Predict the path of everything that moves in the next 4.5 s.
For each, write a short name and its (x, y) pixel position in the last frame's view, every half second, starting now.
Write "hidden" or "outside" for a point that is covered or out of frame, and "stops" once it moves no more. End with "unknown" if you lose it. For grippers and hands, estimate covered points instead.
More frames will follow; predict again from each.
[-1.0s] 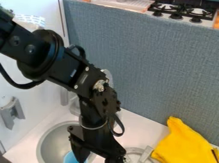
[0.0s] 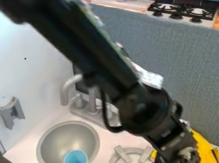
small orange toy: hidden hidden hidden hidden hidden hidden (141, 162) (132, 162) hidden hidden

